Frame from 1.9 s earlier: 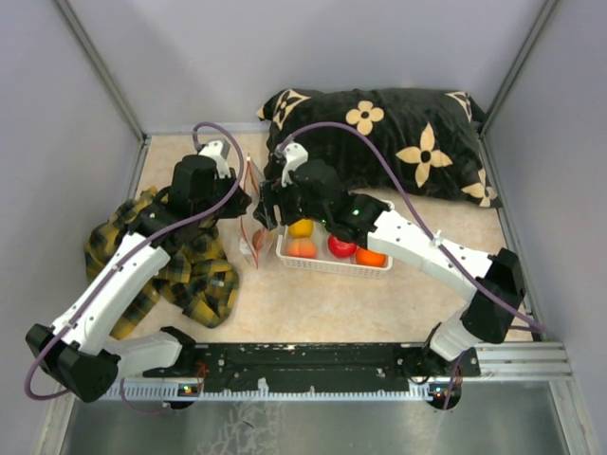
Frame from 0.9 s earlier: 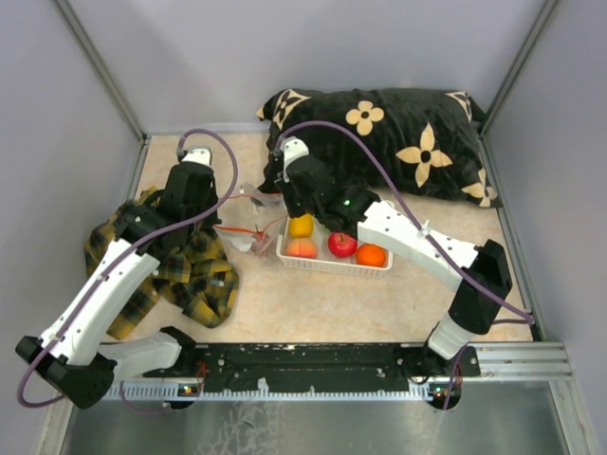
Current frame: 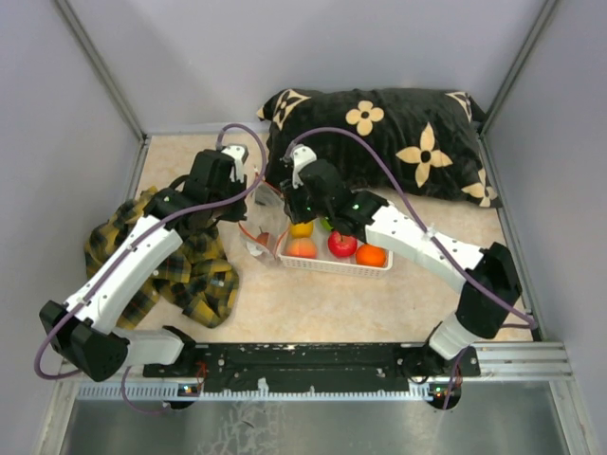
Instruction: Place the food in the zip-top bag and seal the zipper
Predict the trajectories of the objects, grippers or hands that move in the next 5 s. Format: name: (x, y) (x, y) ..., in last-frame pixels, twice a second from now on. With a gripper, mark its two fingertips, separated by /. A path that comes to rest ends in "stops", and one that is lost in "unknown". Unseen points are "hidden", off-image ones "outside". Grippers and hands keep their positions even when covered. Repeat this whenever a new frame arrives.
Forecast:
red apple: (341, 245) (341, 245) (341, 245) (341, 245) (345, 236) (340, 225) (302, 211) (275, 218) (267, 217) (270, 218) (271, 220)
robot's left gripper: (245, 209)/(245, 209) (248, 207)/(248, 207) (249, 207)/(249, 207) (249, 207)/(249, 207) (249, 207)/(249, 207) (249, 207)/(249, 207) (249, 208)/(249, 208) (250, 208)/(250, 208) (253, 209)/(253, 209) (256, 210)/(256, 210) (258, 213)/(258, 213)
robot's right gripper: (285, 209)/(295, 204) (290, 211)/(312, 198) (321, 235)/(350, 222) (329, 248)/(357, 237) (334, 249)/(358, 240) (329, 231)/(354, 221) (295, 224)/(316, 206) (264, 236)/(277, 215) (265, 230)/(280, 211) (267, 234)/(281, 215) (267, 237)/(284, 216)

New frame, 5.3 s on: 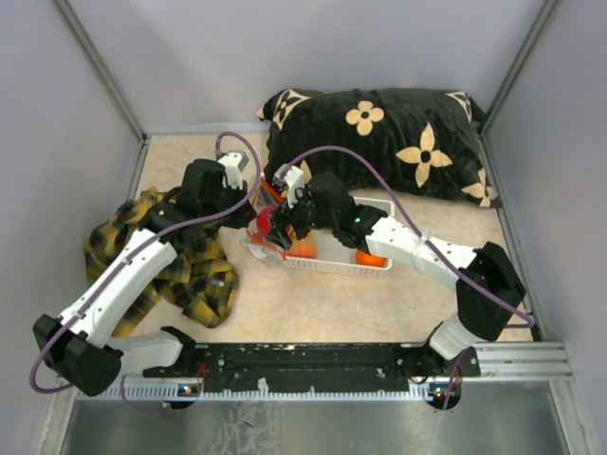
clear zip-top bag with orange zipper: (265, 222) (261, 222) (254, 221) (256, 211) (258, 202) (253, 210) (249, 217) stops
red apple: (271, 220) (257, 235) (253, 236) (262, 234) (270, 233) (258, 242) (248, 250) stops
reddish-brown fruit: (265, 243) hidden hidden hidden (265, 223) (257, 230) (251, 236) stops
robot's left gripper: (256, 214)/(256, 214) (254, 214)/(254, 214) (246, 210)/(246, 210) (245, 208)/(245, 208) (234, 196)/(234, 196) (231, 198)/(231, 198) (236, 202)/(236, 202) stops
robot's right gripper: (266, 236)/(283, 215) (255, 230)/(276, 205) (267, 224)/(291, 204) (268, 217)/(277, 212) (270, 188)/(270, 188) (273, 218)/(275, 217) (274, 214)/(289, 204) (322, 211)/(346, 202) (354, 220)/(381, 215) (359, 225)/(384, 221) (359, 227)/(382, 223)

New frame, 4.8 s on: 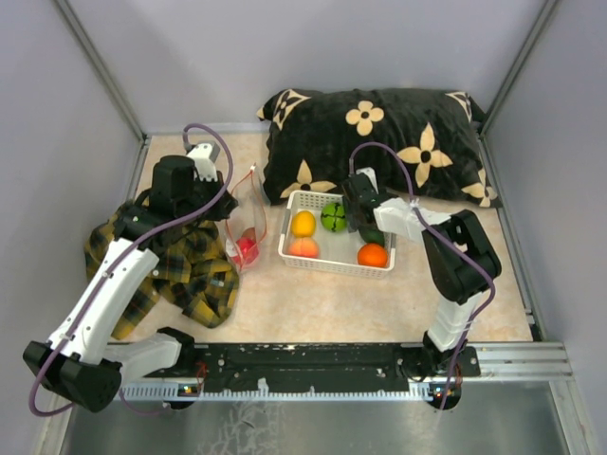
clear zip-top bag with orange zipper: (247, 219) (247, 219) (247, 219) (249, 220) (257, 223) stops
red apple: (245, 251) (245, 251) (245, 251) (247, 252) (256, 256) (256, 257) (258, 257) (262, 255) (254, 255) stops
dark green avocado: (371, 232) (369, 232) (371, 229) (353, 200) (303, 206) (268, 223) (256, 232) (262, 228) (267, 240) (267, 249) (263, 252)
reddish-brown fruit: (252, 237) (252, 237) (252, 237) (254, 238) (264, 242) hidden hidden hidden hidden (265, 237) (264, 239)
robot's left gripper: (237, 202)/(237, 202) (238, 203)/(238, 203) (240, 203)/(240, 203) (241, 203)/(241, 203) (251, 206)/(251, 206) stops
robot's right gripper: (359, 225)/(381, 221) (358, 235)/(380, 230) (359, 228)/(380, 223) (335, 197)/(358, 190) (288, 212)/(300, 187) (250, 243)/(244, 214) (248, 254)/(239, 228) (255, 242)/(251, 217) (252, 226)/(254, 195) (263, 219)/(273, 190) (309, 230)/(331, 212)

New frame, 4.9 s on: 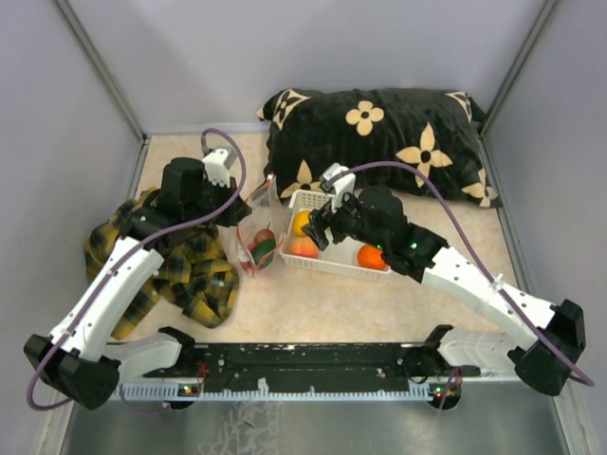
orange: (373, 257) (373, 257) (372, 256) (383, 256) (386, 255) (386, 249) (364, 236) (311, 224) (270, 227) (255, 231) (260, 221)
small green toy watermelon: hidden (337, 218) (338, 219) (346, 224) (346, 226) (346, 227) (345, 227) hidden (345, 227) stops
white plastic basket: (339, 234) (339, 234) (342, 236) (352, 240) stops
yellow lemon: (304, 224) (305, 224) (307, 225) (314, 237) (316, 241) (316, 241) (316, 241) (316, 241) (316, 241) hidden hidden
peach: (303, 249) (304, 249) (306, 250) (320, 262) (324, 265) stops
robot's right gripper: (303, 227)/(323, 207) (347, 242)/(376, 231) (357, 255)/(386, 249) (371, 259)/(400, 256) (373, 258)/(400, 255) (374, 250)/(401, 248) (348, 232)/(377, 224) (297, 231)/(323, 211) (257, 245)/(276, 218) (249, 247)/(267, 221) (253, 235)/(273, 211)

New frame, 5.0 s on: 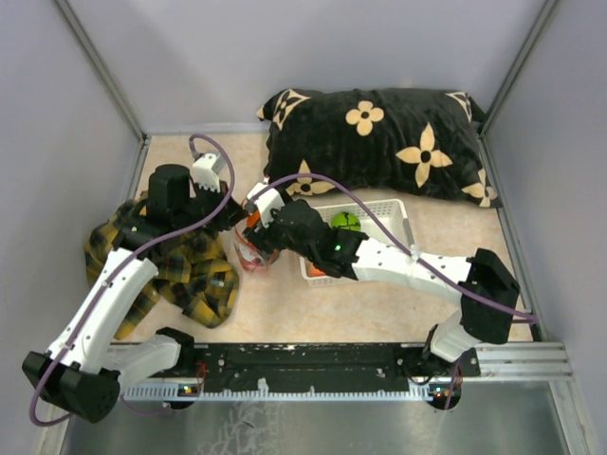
small green toy watermelon: (345, 227) (345, 227) hidden hidden hidden (345, 227) (345, 225) (350, 220) (332, 220) (286, 214) (258, 227)
robot's right gripper: (253, 235)/(273, 211) (249, 236)/(274, 207) (259, 222)/(287, 192) (307, 230)/(337, 213) (339, 227)/(370, 219) (333, 227)/(362, 222) (331, 226)/(358, 222) (336, 219)/(364, 214) (319, 221)/(347, 207) (276, 226)/(300, 200) (247, 245)/(265, 215)

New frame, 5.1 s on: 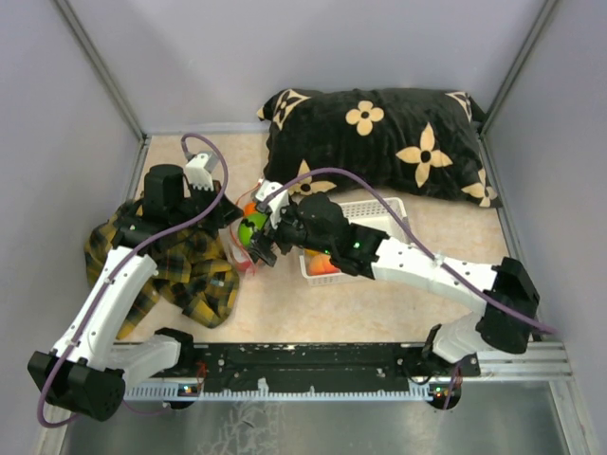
red apple: (246, 259) (247, 260) (249, 261) (248, 261) (247, 261) (246, 261) (249, 260) (262, 259) (275, 257) (267, 263) (258, 266)
dark green avocado: (261, 250) (264, 250) (267, 249) (267, 249) (267, 249) (266, 249) (266, 248) (271, 243) (276, 239) (275, 243) (272, 247)
orange: (254, 213) (254, 213) (254, 213) (254, 213) (254, 213) (254, 213) (256, 213) (263, 210) (270, 208) (264, 214) (258, 218)
robot's right gripper: (247, 245)/(264, 216) (251, 242)/(272, 213) (250, 236)/(273, 207) (266, 213)/(295, 189) (280, 225)/(299, 213) (288, 209)/(290, 208) (282, 207)/(296, 198) (275, 221)/(282, 216) (291, 202)/(292, 201) (289, 212)/(296, 207) (298, 226)/(323, 206)

